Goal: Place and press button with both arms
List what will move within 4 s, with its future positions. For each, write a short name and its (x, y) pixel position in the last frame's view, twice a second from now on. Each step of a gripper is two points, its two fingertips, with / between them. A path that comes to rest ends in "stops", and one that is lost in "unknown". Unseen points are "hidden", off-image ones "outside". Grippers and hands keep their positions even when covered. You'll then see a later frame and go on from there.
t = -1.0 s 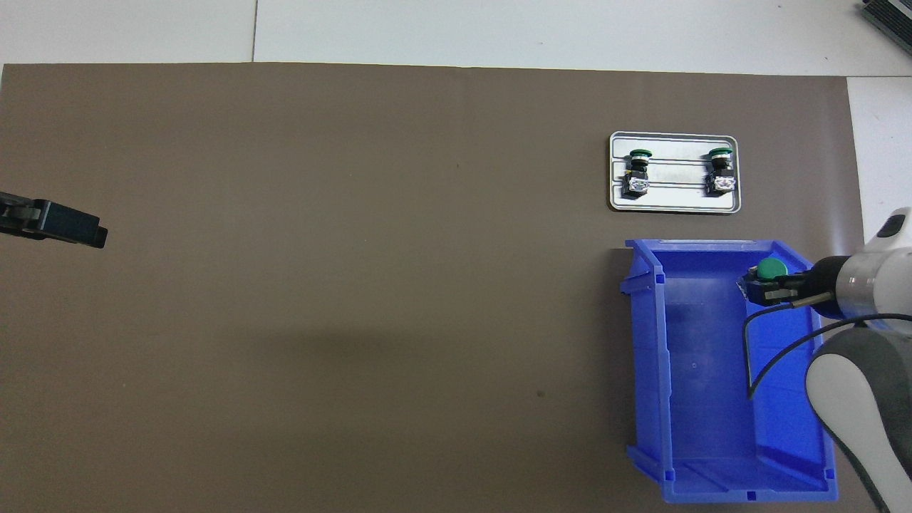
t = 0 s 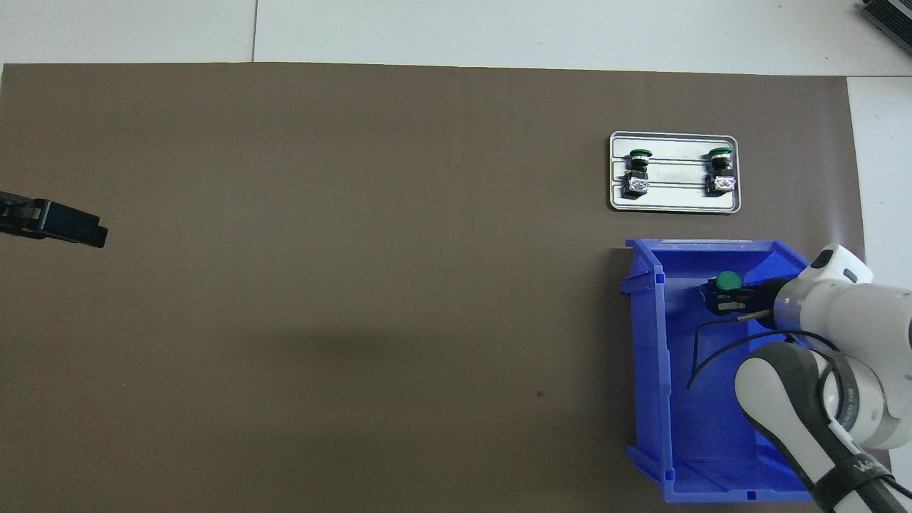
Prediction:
robot's right gripper: (730, 290)/(711, 292) (725, 287)/(707, 289) (754, 280)/(704, 286) (821, 253)/(761, 252) outside/(836, 230) outside/(835, 233) (904, 253)/(823, 250) (890, 254)/(810, 252) (890, 254)/(809, 253)

